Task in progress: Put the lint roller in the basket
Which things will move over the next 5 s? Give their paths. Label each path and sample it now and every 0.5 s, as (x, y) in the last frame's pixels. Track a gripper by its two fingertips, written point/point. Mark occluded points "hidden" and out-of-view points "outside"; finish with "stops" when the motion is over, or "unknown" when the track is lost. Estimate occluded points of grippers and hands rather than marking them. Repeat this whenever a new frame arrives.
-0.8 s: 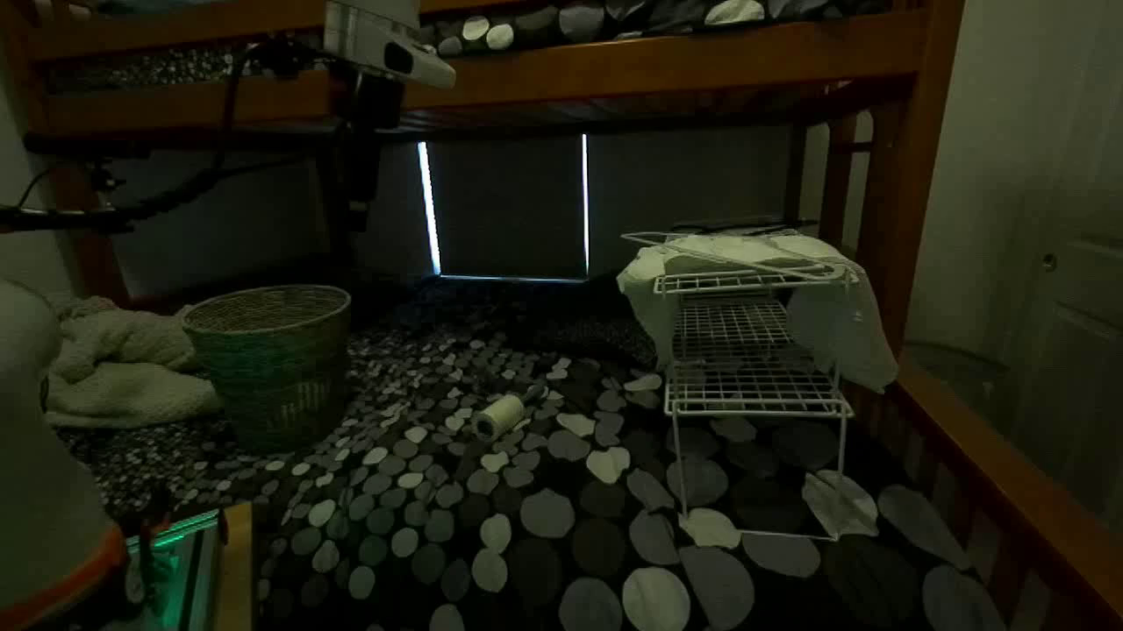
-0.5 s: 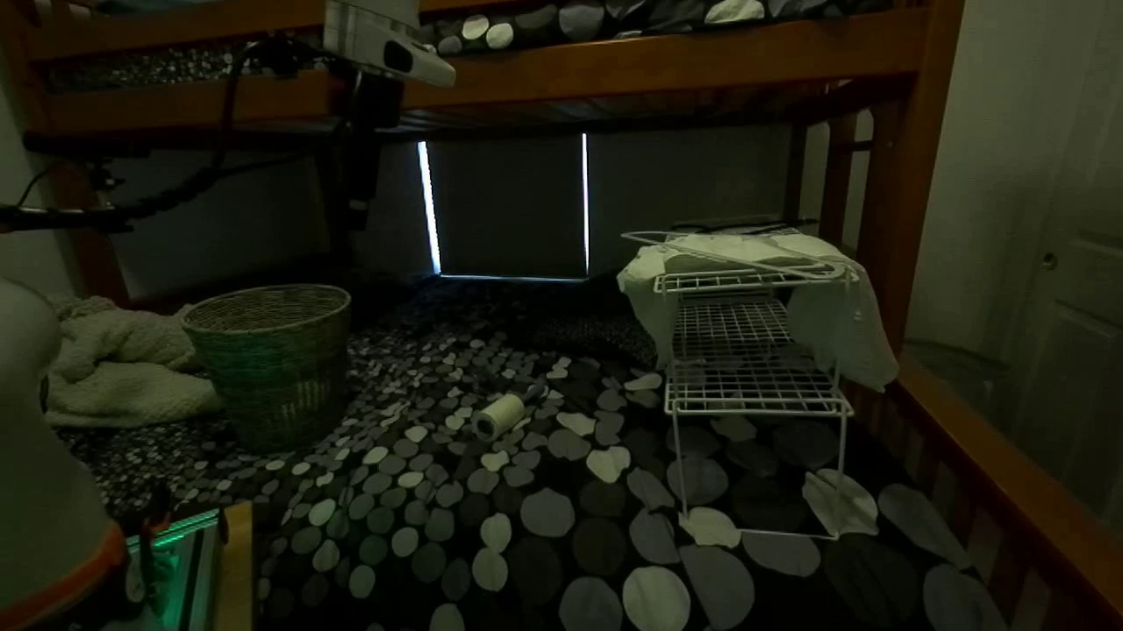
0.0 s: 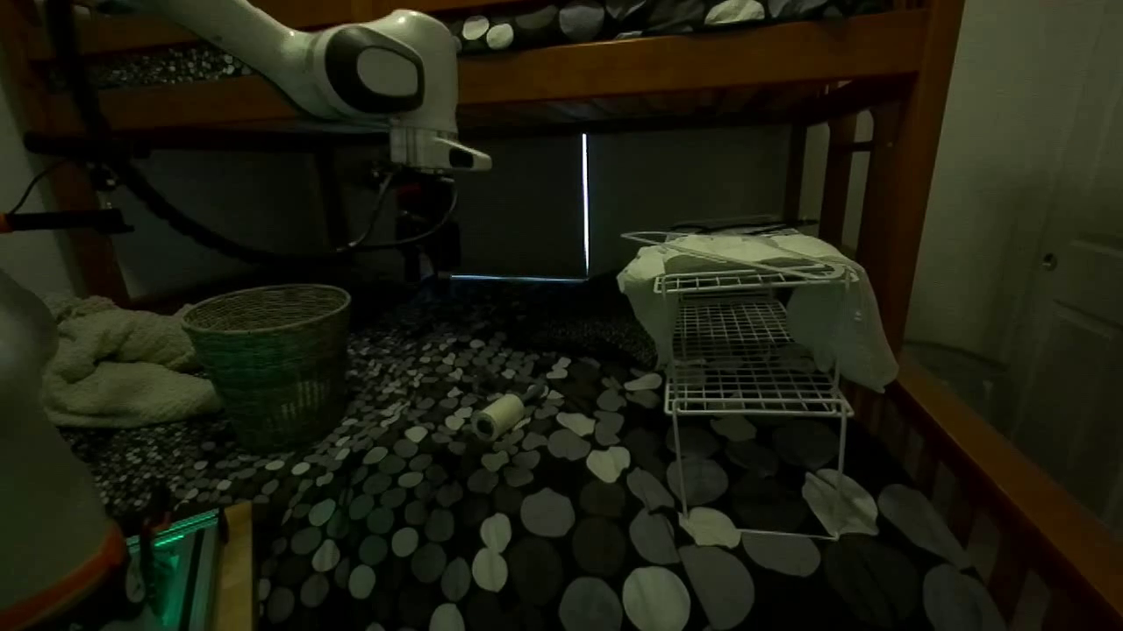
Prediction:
white lint roller: (504, 414) (504, 414) (503, 414) (502, 415) (488, 397) (468, 370) (437, 326) (407, 284) (373, 259) (324, 246) (291, 244)
gripper: (442, 293)/(415, 280) (487, 377)/(453, 368) (517, 414)/(486, 402) (513, 415)/(483, 404) (513, 423)/(491, 415) (485, 366)/(458, 358) (427, 295)/(394, 288) (425, 292)/(393, 286) (396, 267)/(364, 263) (338, 251)/(309, 241) (300, 264)/(276, 246)

